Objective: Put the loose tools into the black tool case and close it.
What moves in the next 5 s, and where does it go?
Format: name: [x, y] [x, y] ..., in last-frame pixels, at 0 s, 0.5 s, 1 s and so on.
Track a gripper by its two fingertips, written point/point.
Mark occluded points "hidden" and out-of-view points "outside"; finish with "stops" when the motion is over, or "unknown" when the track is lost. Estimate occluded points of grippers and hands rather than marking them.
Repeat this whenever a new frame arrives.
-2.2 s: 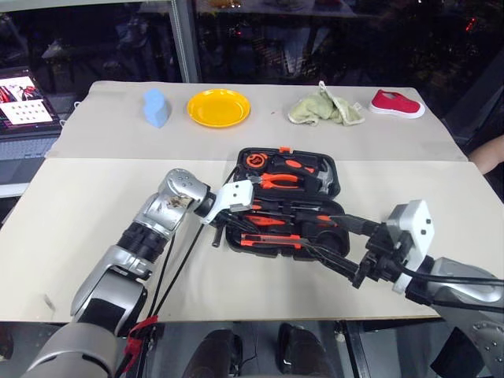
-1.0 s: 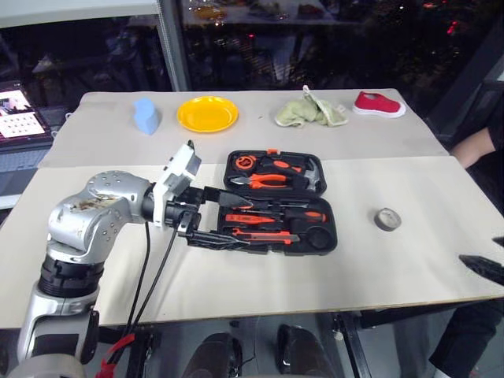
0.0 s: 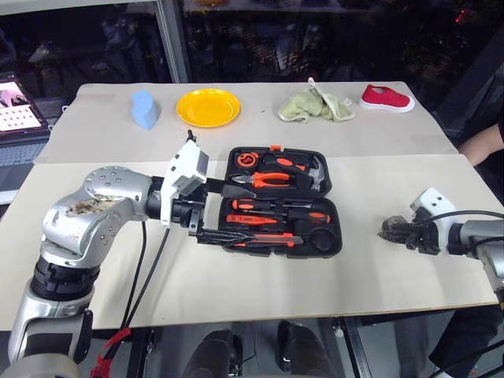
black tape roll: [395, 226] [348, 220] [328, 234] [325, 237] [323, 240] [323, 240] [331, 244] [339, 257] [332, 267] stops
black tool case: [280, 203] [278, 203] [280, 203] [280, 203] [280, 203] [280, 203] [285, 207] [286, 223] [281, 229] stops
left gripper: [255, 238]/[257, 195] [258, 245]/[259, 202] [257, 245]/[258, 202] [239, 225]/[236, 195] [213, 206]/[206, 194] [220, 206]/[220, 202] [224, 225]/[224, 222] [225, 249]/[225, 246] [216, 256]/[216, 253] [223, 215]/[222, 211] [225, 201]/[224, 197]
right gripper: [378, 234]/[388, 226] [338, 231]/[346, 223] [316, 247]/[325, 237] [335, 223]/[349, 210] [361, 208]/[373, 201] [349, 212]/[351, 209] [345, 227]/[346, 224] [350, 251]/[352, 247] [347, 262]/[349, 259] [345, 222]/[358, 213] [332, 205]/[343, 200]

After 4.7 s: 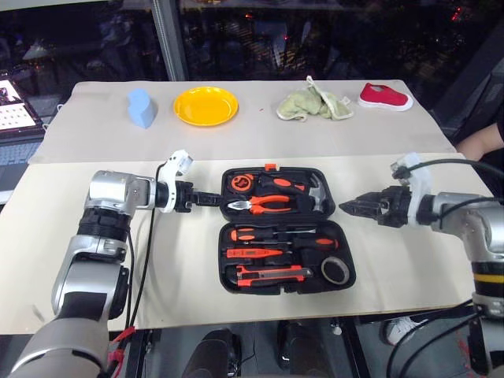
black tape roll: [335, 270] [334, 269] [333, 268] [332, 267] [330, 271] [331, 272] [333, 243] [324, 245] [312, 256] [303, 269] hidden
black tool case: [283, 232] [282, 231] [281, 230] [280, 230] [280, 231] [281, 230] [286, 193] [281, 196] [274, 211] [271, 236] [278, 244]
left gripper: [226, 202]/[224, 198] [225, 200]/[223, 196] [226, 201]/[226, 196] [233, 206]/[235, 200] [228, 203]/[233, 198] [228, 202]/[232, 198] [229, 175]/[234, 170] [225, 176]/[230, 172] [221, 187]/[224, 184] [208, 200]/[212, 200] [203, 205]/[197, 193]
right gripper: [339, 206]/[354, 199] [327, 205]/[336, 201] [321, 204]/[325, 202] [322, 202]/[326, 202] [323, 201]/[327, 201] [325, 200]/[329, 201] [332, 167]/[337, 170] [332, 180]/[338, 180] [331, 206]/[336, 203] [325, 252]/[334, 249] [324, 309]/[328, 306]

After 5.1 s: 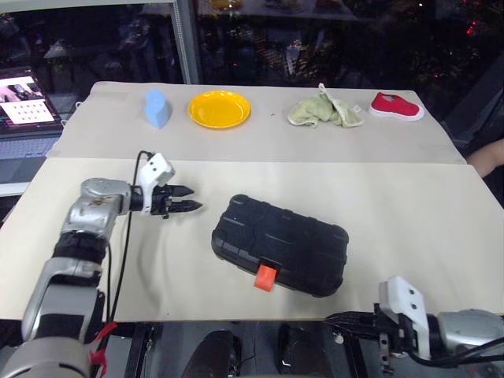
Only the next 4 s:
black tool case: [280, 246] [285, 238] [295, 233] [297, 233] [295, 234] [292, 234] [291, 233] [288, 230] [288, 228]
left gripper: [202, 206]/[194, 191] [223, 210]/[223, 207] [235, 204]/[234, 201] [256, 202]/[256, 199] [281, 217]/[281, 214] [306, 232]/[307, 228] [306, 230]/[306, 227] [307, 226]/[308, 223] [311, 226]/[312, 223]
right gripper: [324, 321]/[327, 317] [321, 276]/[323, 274] [339, 263]/[341, 261] [340, 269]/[342, 267] [331, 271]/[333, 269] [321, 273]/[324, 271] [309, 269]/[311, 266] [303, 264]/[305, 261] [298, 251]/[300, 248]

